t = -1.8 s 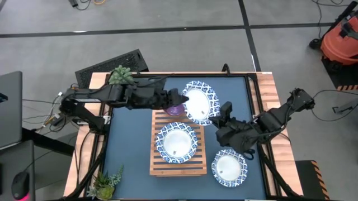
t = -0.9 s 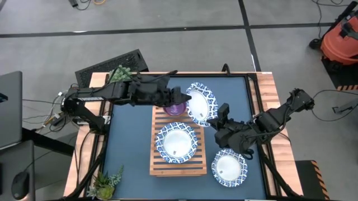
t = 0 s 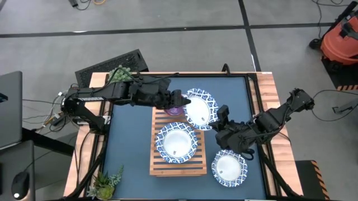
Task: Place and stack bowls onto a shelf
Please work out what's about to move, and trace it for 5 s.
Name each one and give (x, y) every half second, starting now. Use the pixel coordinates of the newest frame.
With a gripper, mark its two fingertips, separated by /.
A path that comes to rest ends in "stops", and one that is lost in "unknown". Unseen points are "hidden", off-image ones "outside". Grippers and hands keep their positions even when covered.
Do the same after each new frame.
blue patterned paper bowl: (201, 109) (202, 109) (202, 108) (201, 104) (192, 106) (170, 116) (176, 128) (180, 133) (179, 140) (177, 141) (176, 141)
robot's left gripper: (186, 103)/(190, 102) (189, 102)/(189, 102) (189, 101)/(189, 101) (188, 99)/(188, 99) (177, 97)/(177, 97) (146, 107)/(146, 107) (154, 123)/(154, 123) (159, 127)/(159, 127) (160, 134)/(160, 134) stops
robot's right gripper: (209, 124)/(209, 124) (209, 124)/(209, 124) (209, 124)/(209, 123) (210, 129)/(209, 121) (224, 127)/(225, 118) (229, 125)/(231, 115) stops

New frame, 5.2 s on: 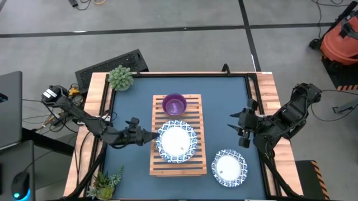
blue patterned paper bowl: (229, 168) (229, 168) (229, 168) (229, 168) (229, 168) (229, 168) (229, 168) (229, 170) (229, 168) (227, 156) (224, 145)
robot's left gripper: (159, 135)/(160, 135) (159, 140)/(159, 139) (153, 139)/(154, 137) (152, 140)/(154, 137) (151, 140)/(153, 137) (147, 139)/(150, 137) (146, 139)/(150, 137) (146, 138)/(149, 137) (145, 138)/(149, 136) (141, 122)/(141, 120) (142, 115)/(140, 114)
robot's right gripper: (228, 124)/(230, 115) (228, 125)/(230, 116) (230, 128)/(232, 120) (234, 142)/(236, 135) (232, 144)/(235, 137) (234, 151)/(236, 143) (235, 158)/(237, 151) (234, 159)/(235, 153) (235, 156)/(235, 156) (238, 150)/(238, 149) (233, 129)/(233, 129)

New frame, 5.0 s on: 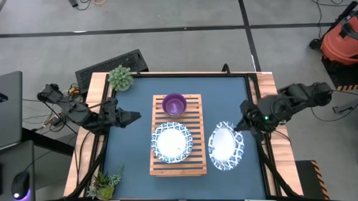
blue patterned paper bowl: (226, 146) (202, 140) (186, 135) (171, 130) (168, 128) (169, 128) (171, 127) stops
robot's left gripper: (141, 115)/(139, 114) (148, 117)/(146, 116) (149, 115)/(147, 114) (149, 117)/(147, 116) (153, 120)/(150, 119) (159, 123)/(160, 123) (160, 123)/(161, 123) (161, 122)/(161, 122) (161, 119)/(161, 119) (162, 116)/(162, 116) (163, 117)/(163, 117)
robot's right gripper: (234, 131)/(234, 131) (206, 123)/(206, 123) (182, 120)/(182, 120) (171, 114)/(171, 113) (171, 108)/(171, 108) stops

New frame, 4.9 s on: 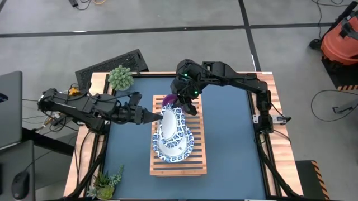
blue patterned paper bowl: (171, 125) (171, 125) (171, 124) (171, 119) (167, 110) (166, 114) (164, 121) (159, 123) (150, 120) (147, 122) (154, 131)
robot's left gripper: (163, 116)/(163, 116) (163, 118)/(164, 118) (164, 114)/(164, 114) (162, 110)/(162, 110) (149, 106)/(149, 106) (143, 110)/(143, 110) (149, 124)/(149, 124) (148, 129)/(148, 129) (132, 115)/(132, 115) (127, 113)/(127, 113) (137, 126)/(137, 126)
robot's right gripper: (173, 108)/(172, 107) (172, 107)/(172, 107) (171, 107)/(171, 107) (180, 102)/(178, 98) (205, 98)/(202, 91) (209, 110)/(205, 103) (219, 118)/(215, 111) (223, 127)/(219, 120) (220, 128)/(217, 121) (215, 129)/(214, 121) (212, 131)/(210, 123)

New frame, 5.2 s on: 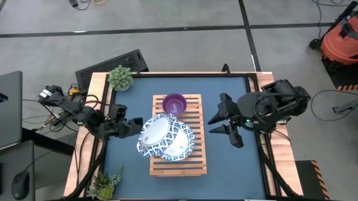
blue patterned paper bowl: (174, 141) (174, 141) (174, 141) (176, 142) (181, 144) (191, 146) stops
blue patterned paper bowl: (174, 142) (174, 142) (174, 142) (176, 143) (181, 144) (191, 147) stops
blue patterned paper bowl: (158, 135) (162, 135) (167, 135) (172, 136) (178, 138) stops
robot's left gripper: (142, 130)/(142, 130) (157, 127)/(157, 127) (167, 125)/(167, 125) (169, 129)/(166, 129) (169, 136)/(167, 136) (162, 130)/(160, 130) stops
robot's right gripper: (210, 132)/(208, 124) (208, 132)/(207, 125) (208, 133)/(207, 125) (210, 133)/(209, 125) (196, 129)/(195, 122) (186, 134)/(186, 126) (195, 127)/(197, 120) (201, 127)/(203, 123) (213, 124)/(213, 123) (222, 134)/(222, 134) (206, 137)/(207, 137)

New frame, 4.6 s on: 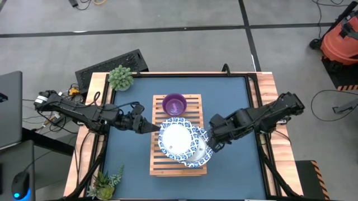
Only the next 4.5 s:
blue patterned paper bowl: (192, 147) (190, 147) (188, 147) (186, 147) (186, 147) (186, 147) (186, 147) (186, 147) (184, 148) (180, 148)
blue patterned paper bowl: (192, 147) (190, 148) (188, 148) (186, 148) (186, 148) (186, 148) (186, 148) (186, 148) (184, 148) (180, 149)
blue patterned paper bowl: (178, 139) (180, 140) (181, 141) (182, 142) (182, 142) (183, 143) (184, 144) (185, 145) (183, 146) (180, 147)
robot's left gripper: (160, 129)/(160, 129) (162, 130)/(162, 129) (166, 135)/(167, 135) (162, 134)/(162, 134) (159, 132)/(158, 133) (167, 139)/(166, 141) (169, 144)/(169, 146) (167, 147)/(166, 148) (165, 143)/(164, 144) (160, 140)/(158, 141)
robot's right gripper: (219, 137)/(219, 137) (206, 136)/(206, 135) (202, 131)/(203, 131) (202, 130)/(202, 129) (201, 130)/(202, 129) (201, 129)/(201, 128) (200, 127)/(200, 126) (210, 131)/(211, 130) (204, 144)/(205, 143) (205, 139)/(205, 138)

